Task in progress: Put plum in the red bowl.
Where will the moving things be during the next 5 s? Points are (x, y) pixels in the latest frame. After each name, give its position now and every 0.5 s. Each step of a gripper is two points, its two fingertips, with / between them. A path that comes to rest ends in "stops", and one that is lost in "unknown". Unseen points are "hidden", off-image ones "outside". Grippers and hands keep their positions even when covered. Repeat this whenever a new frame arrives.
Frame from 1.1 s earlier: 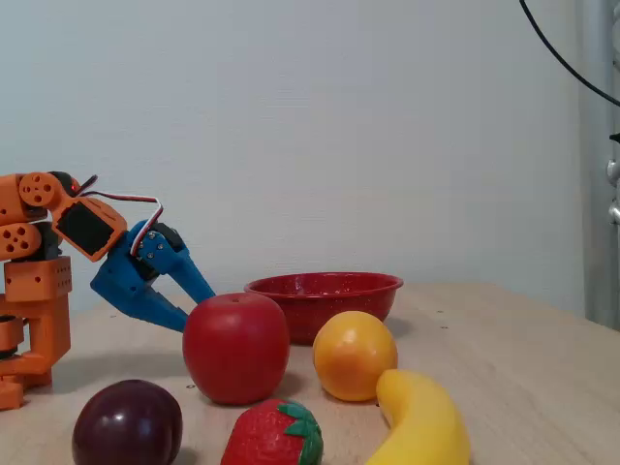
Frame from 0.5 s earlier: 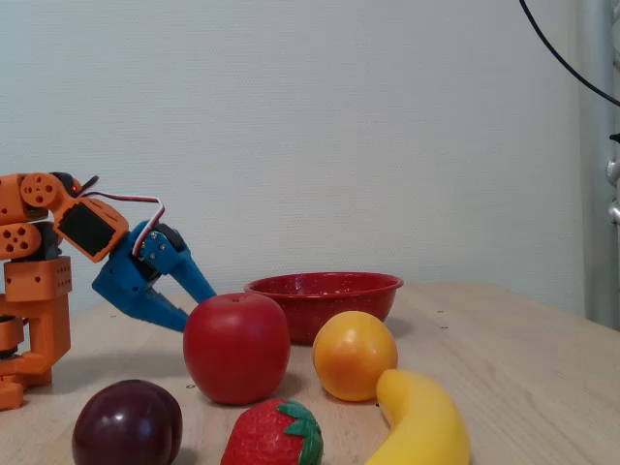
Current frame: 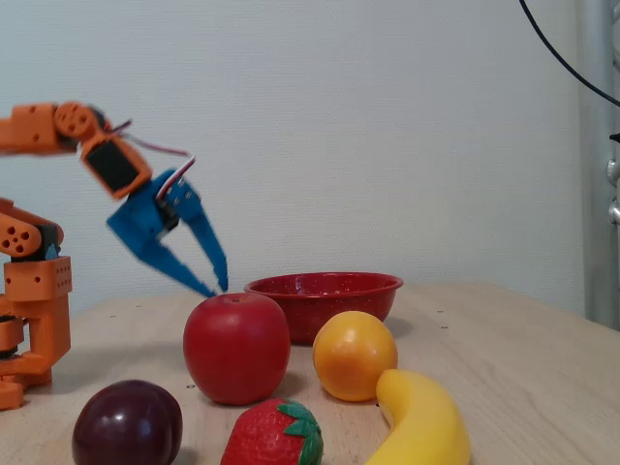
blue gripper: (214, 296)/(225, 290) (203, 250)/(214, 244) (157, 310)/(208, 307) (59, 377)/(248, 302) (50, 408)/(242, 325) (40, 440)/(236, 347) (38, 463)/(234, 365) (58, 463)/(251, 365) (67, 463)/(256, 374) (71, 463)/(248, 390) (71, 463)/(226, 415)

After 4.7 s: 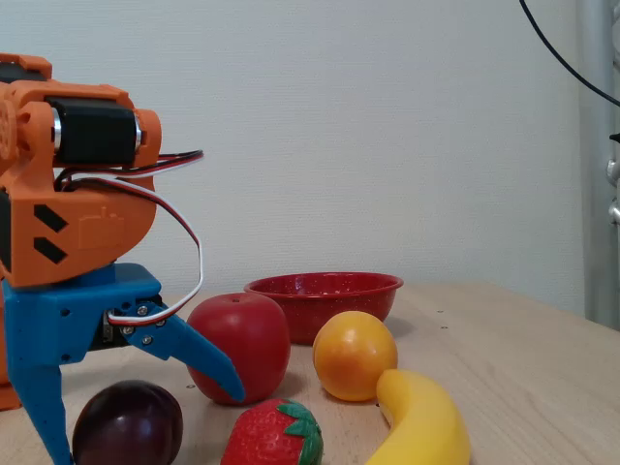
dark purple plum: (127, 428) (127, 428) (127, 428) (134, 393) (176, 294) (285, 168) (286, 175) (313, 253) (333, 300) (345, 303) (346, 303)
blue gripper: (71, 463)/(241, 400) (71, 463)/(215, 424) (70, 463)/(204, 431) (75, 430)/(205, 401) (120, 329)/(245, 302) (255, 200)/(333, 165) (269, 201)/(313, 155) (278, 259)/(319, 201) (281, 275)/(312, 224) (275, 230)/(286, 213) (256, 277)/(261, 269)

